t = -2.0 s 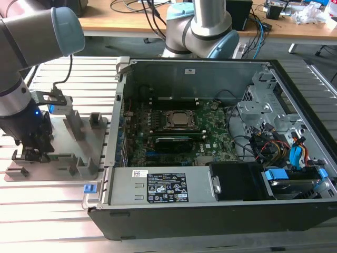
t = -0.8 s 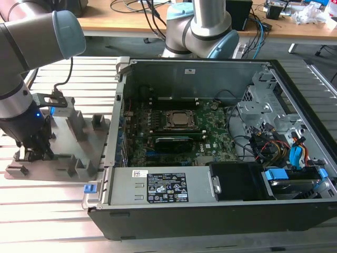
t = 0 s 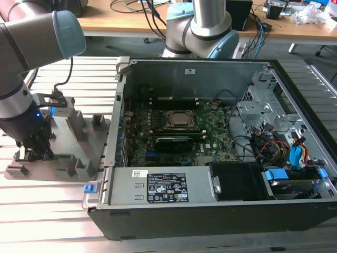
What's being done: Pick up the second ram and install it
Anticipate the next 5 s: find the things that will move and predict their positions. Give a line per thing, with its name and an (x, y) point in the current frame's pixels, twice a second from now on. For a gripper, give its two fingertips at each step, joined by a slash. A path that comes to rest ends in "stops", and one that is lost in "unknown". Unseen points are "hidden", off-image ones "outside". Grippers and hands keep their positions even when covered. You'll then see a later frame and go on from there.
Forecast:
green RAM stick: (44, 157) (43, 155) (42, 154) (42, 153) (41, 153) (41, 152) (39, 150) (38, 148) (37, 147) (35, 145) (34, 142)
gripper: (50, 163)/(49, 165) (50, 163)/(49, 165) (48, 160)/(47, 162) (48, 160)/(47, 162) (47, 160)/(47, 161) (46, 158)/(46, 160) (45, 157)/(44, 158) (44, 155)/(43, 157) (43, 154)/(43, 156) (41, 152)/(41, 153) (40, 150)/(40, 152)

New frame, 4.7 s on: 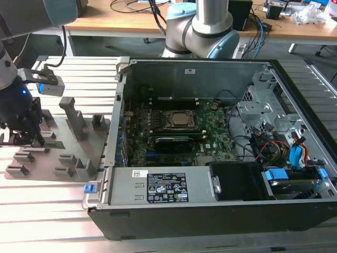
green RAM stick: (35, 144) (33, 141) (31, 138) (28, 134) (24, 129) (20, 123) (16, 117) (12, 111) (7, 105) (2, 99) (4, 99)
gripper: (41, 151)/(40, 153) (39, 149)/(39, 151) (37, 146)/(37, 148) (35, 143)/(34, 144) (31, 137)/(30, 139) (27, 132)/(26, 133) (25, 129)/(24, 131) (21, 124)/(20, 125) (14, 114)/(13, 116) (12, 111)/(11, 113) (13, 111)/(12, 112)

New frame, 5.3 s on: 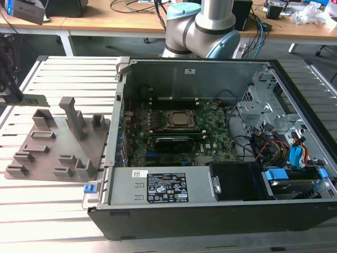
green RAM stick: (10, 99) (21, 99) (31, 99) (39, 99) (49, 99) (62, 100) (77, 100) (89, 100) (100, 100) (119, 100) (140, 101)
gripper: (17, 111)/(17, 112) (29, 110)/(28, 112) (39, 110)/(38, 112) (49, 110)/(48, 112) (58, 110)/(57, 112) (70, 110)/(69, 111) (83, 110)/(82, 111) (94, 109)/(94, 111) (107, 109)/(106, 111) (118, 109)/(118, 111) (143, 109)/(143, 110)

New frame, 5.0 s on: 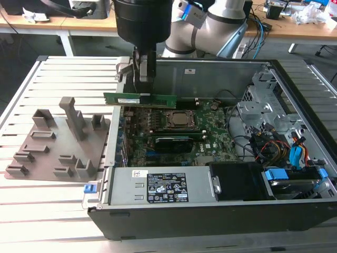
green RAM stick: (140, 101) (153, 101) (168, 101) (179, 101) (191, 101) (201, 101) (201, 98) (201, 98) (200, 100) (199, 102) (198, 105)
gripper: (143, 109)/(143, 110) (155, 109)/(155, 110) (168, 109)/(169, 110) (183, 109)/(183, 110) (194, 108)/(194, 110) (204, 108)/(205, 110) (205, 106)/(205, 107) (203, 105)/(204, 107) (202, 108)/(203, 110) (201, 112)/(202, 114) (200, 113)/(201, 115)

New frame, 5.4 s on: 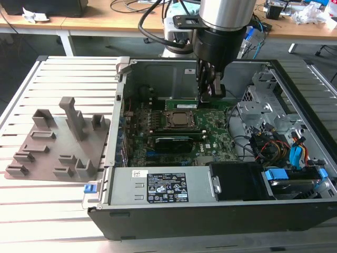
green RAM stick: (197, 106) (197, 108) (197, 108) (197, 108) (197, 109) (195, 112) (193, 116) (191, 119) (190, 122) (189, 125) (188, 127)
gripper: (199, 111)/(200, 113) (199, 113)/(199, 114) (199, 113)/(199, 114) (199, 113)/(199, 114) (199, 113)/(199, 115) (198, 116)/(198, 117) (197, 118)/(197, 120) (195, 122)/(195, 124) (193, 126)/(194, 127) (192, 129)/(193, 130) (192, 130)/(192, 132)

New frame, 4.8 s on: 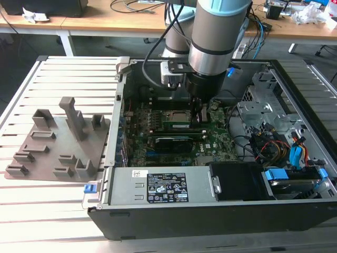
green RAM stick: (188, 126) (188, 128) (187, 129) (187, 130) (186, 130) (184, 130) (182, 129) (180, 128) stops
gripper: (192, 130)/(192, 131) (192, 131)/(192, 132) (192, 132)/(192, 134) (191, 133)/(192, 135) (190, 133)/(190, 135) (188, 134)/(188, 136) (184, 132)/(184, 133) (182, 130)/(183, 131) stops

